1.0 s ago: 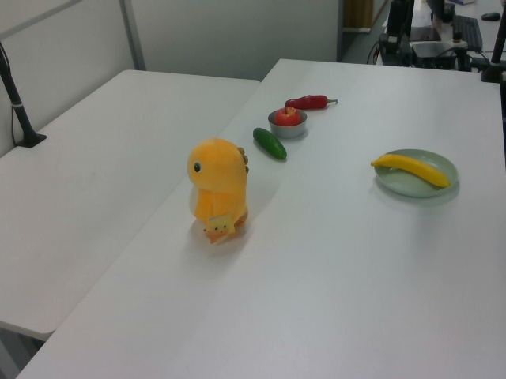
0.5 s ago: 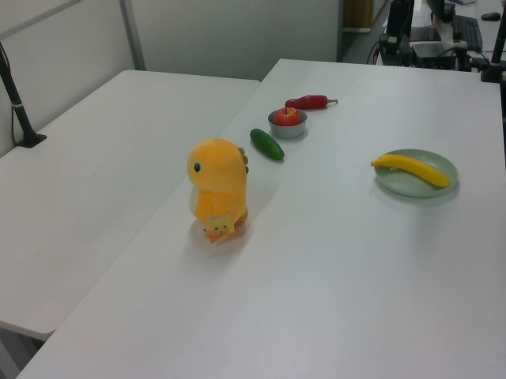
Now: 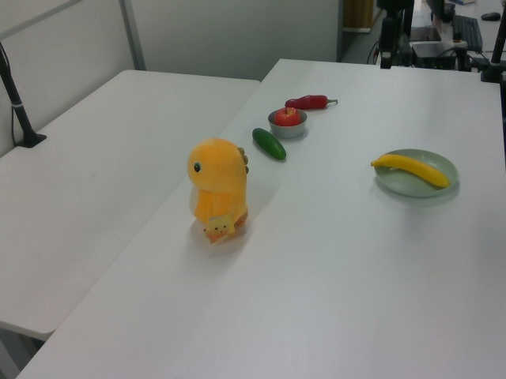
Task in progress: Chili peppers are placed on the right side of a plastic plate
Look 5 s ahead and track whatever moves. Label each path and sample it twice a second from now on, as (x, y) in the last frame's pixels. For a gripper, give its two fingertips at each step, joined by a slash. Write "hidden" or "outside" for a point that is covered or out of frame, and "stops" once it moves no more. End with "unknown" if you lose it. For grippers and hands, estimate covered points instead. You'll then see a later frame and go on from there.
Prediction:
red chili pepper: (309, 103) (309, 103) (309, 103) (309, 103) (309, 103) (309, 103) (309, 103) (310, 103) (312, 103) (314, 83) (324, 58)
gripper: (391, 58)/(385, 68) (366, 64)/(360, 77) (334, 40)/(326, 55) (322, 61)/(311, 76) (319, 82)/(308, 97) (318, 89)/(307, 105) (319, 91)/(309, 106) (318, 97)/(309, 110) (314, 101)/(309, 109) (316, 82)/(311, 90) (328, 59)/(323, 66)

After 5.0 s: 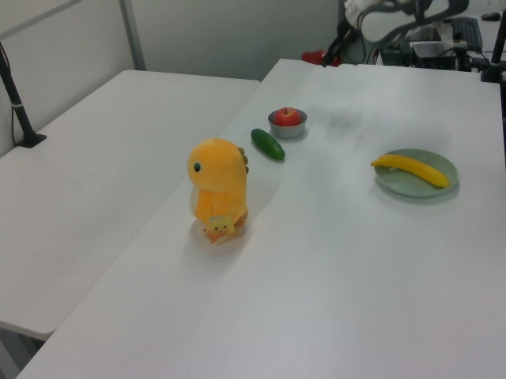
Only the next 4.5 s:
red chili pepper: (323, 58) (358, 66) (394, 86) (420, 110) (424, 130) (426, 139) (429, 144) stops
gripper: (328, 59)/(323, 66) (364, 60)/(360, 66) (397, 86)/(395, 92) (427, 110)/(428, 116) (426, 131)/(428, 138) (430, 140)/(433, 146) (430, 131)/(437, 145) (413, 75)/(413, 87) (399, 31)/(391, 42) (386, 39)/(379, 51)

